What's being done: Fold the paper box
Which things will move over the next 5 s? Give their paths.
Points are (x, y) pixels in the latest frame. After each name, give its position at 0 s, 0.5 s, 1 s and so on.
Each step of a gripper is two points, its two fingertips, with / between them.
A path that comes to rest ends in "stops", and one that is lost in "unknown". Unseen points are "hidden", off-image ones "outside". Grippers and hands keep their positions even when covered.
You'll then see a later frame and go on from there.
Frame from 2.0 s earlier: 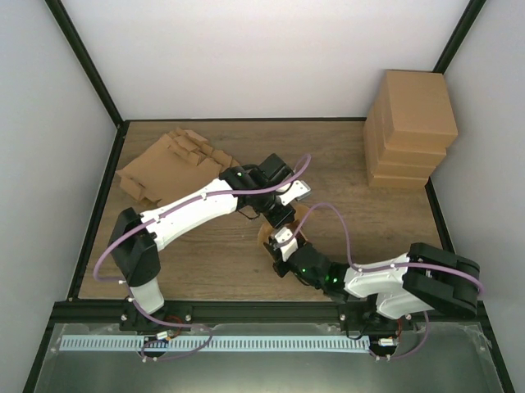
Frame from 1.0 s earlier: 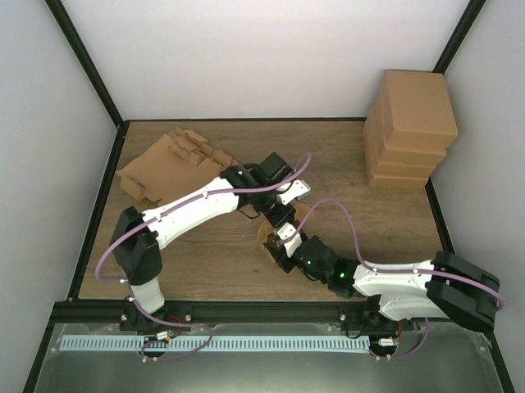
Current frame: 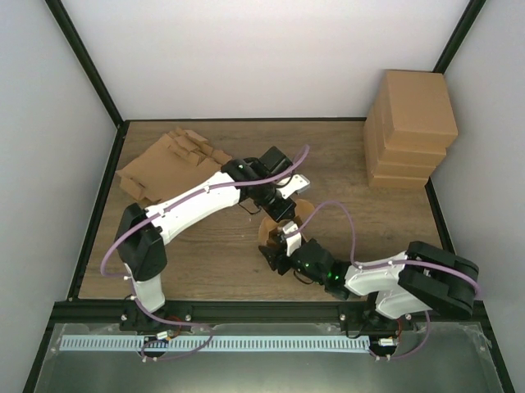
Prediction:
small brown cardboard box: (285, 226) (285, 224) (289, 224) (289, 227) (288, 231) (288, 233) (287, 237) stops
robot's left gripper: (292, 215)/(292, 216) (291, 214)/(292, 215) (292, 214)/(292, 215) (293, 218)/(293, 218) (293, 220)/(293, 221) (292, 225)/(292, 225) (291, 233)/(297, 239) stops
robot's right gripper: (260, 246)/(272, 237) (267, 241)/(271, 239) (273, 239)/(276, 238) (270, 241)/(281, 235) (290, 234)/(303, 228) (320, 213)/(331, 214) (323, 212)/(336, 213) (309, 217)/(315, 217) (307, 230)/(308, 230) (303, 234)/(303, 234) (307, 229)/(307, 229)

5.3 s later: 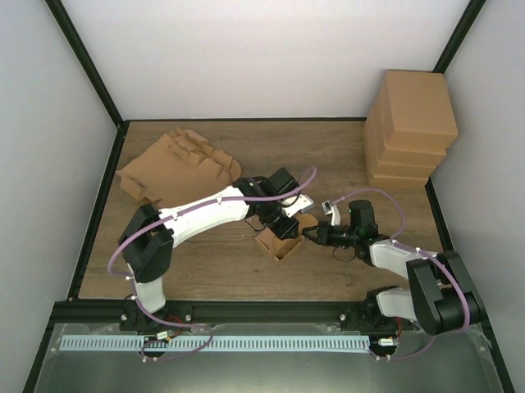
small brown cardboard box: (283, 237) (280, 239) (277, 243) (279, 248) (280, 246) (280, 245) (278, 242) (276, 240) (276, 242) (276, 244) (278, 239)
robot's left gripper: (294, 234)/(296, 236) (294, 234)/(296, 236) (286, 237)/(299, 250) (283, 223)/(300, 241) (249, 245)/(266, 251) (253, 250)/(269, 247) (258, 247)/(268, 246) (262, 231)/(272, 231) (251, 223)/(266, 221) (244, 237)/(258, 236) (243, 236)/(258, 236)
robot's right gripper: (301, 232)/(301, 232) (304, 233)/(304, 233) (323, 219)/(323, 219) (314, 223)/(318, 223) (293, 231)/(300, 228) (290, 237)/(296, 236) (289, 239)/(294, 238) (291, 245)/(296, 244) (289, 229)/(299, 227) (275, 214)/(284, 208) (274, 218)/(279, 213)

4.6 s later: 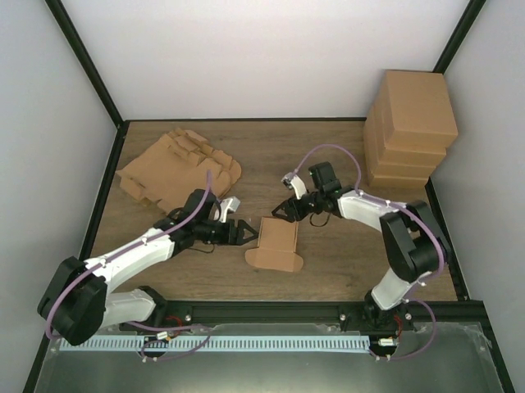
small brown cardboard box: (276, 244) (278, 237) (280, 256) (280, 256) (280, 251) (280, 246) (281, 230) (281, 226) stops
robot's left gripper: (244, 236)/(258, 235) (243, 237)/(258, 237) (248, 217)/(264, 218) (250, 223)/(264, 225) (267, 229)/(267, 229) (274, 228)/(274, 228) (263, 158)/(273, 157) (244, 197)/(259, 200) (235, 175)/(255, 187) (241, 176)/(259, 188) (255, 189)/(269, 202)
robot's right gripper: (273, 214)/(281, 208) (276, 214)/(281, 211) (280, 212)/(284, 210) (282, 209)/(288, 205) (286, 227)/(286, 227) (285, 226)/(285, 226) (284, 227)/(284, 227) (291, 204)/(295, 203) (292, 185)/(313, 170) (286, 204)/(304, 188) (281, 228)/(304, 212)

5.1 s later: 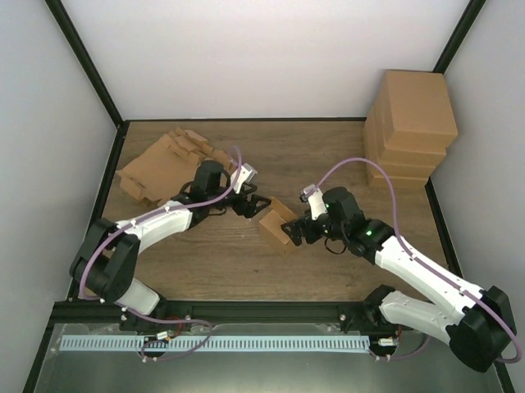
small brown cardboard box: (281, 226) (282, 224) (284, 222) (290, 220) (293, 219) (291, 219) (291, 221) (291, 223) stops
robot's left gripper: (257, 187)/(271, 201) (268, 197)/(275, 205) (269, 204)/(272, 207) (272, 208)/(273, 208) (272, 208)/(273, 209) (273, 207)/(274, 207) (272, 208)/(273, 208) (271, 212)/(271, 212) (268, 219)/(278, 220) (257, 211)/(274, 213) (261, 210)/(268, 212)
robot's right gripper: (281, 227)/(305, 213) (283, 233)/(308, 223) (285, 234)/(312, 229) (289, 232)/(317, 230) (294, 222)/(311, 223) (295, 225)/(307, 226) stops

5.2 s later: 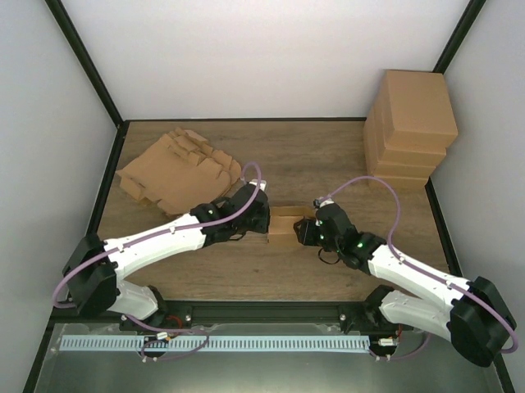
robot's left gripper: (264, 213)/(267, 213) (269, 214)/(269, 214) (270, 213)/(271, 213) (267, 220)/(268, 220) (266, 218)/(267, 218) (265, 215)/(266, 215) (260, 217)/(271, 219) (258, 220)/(278, 223) (267, 223)/(283, 227) stops
robot's right gripper: (294, 226)/(306, 227) (294, 226)/(306, 227) (294, 226)/(306, 227) (294, 226)/(310, 227) (300, 218)/(315, 217) (302, 218)/(314, 214) (307, 218)/(309, 217) (307, 221)/(308, 221) (304, 224)/(305, 224) (307, 229)/(308, 229) (309, 229)/(309, 229)

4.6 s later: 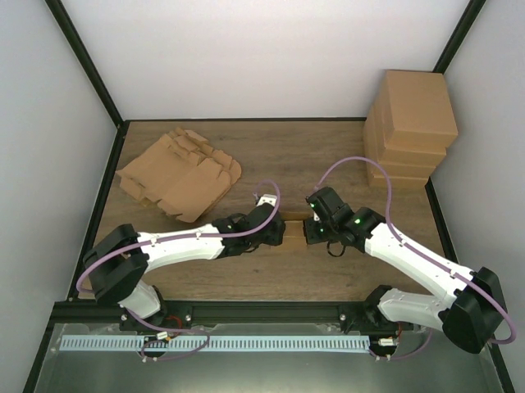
small brown cardboard box: (290, 231) (290, 231) (290, 231) (290, 233) (289, 235) (289, 237) (288, 237) (287, 238) (287, 240) stops
robot's left gripper: (268, 224)/(284, 227) (268, 224)/(284, 227) (268, 224)/(284, 227) (267, 224)/(284, 227) (260, 226)/(281, 231) (259, 227)/(279, 233) (260, 227)/(271, 230) (260, 230)/(267, 232) (266, 228)/(267, 228) (270, 232)/(271, 232) (270, 232)/(271, 232)

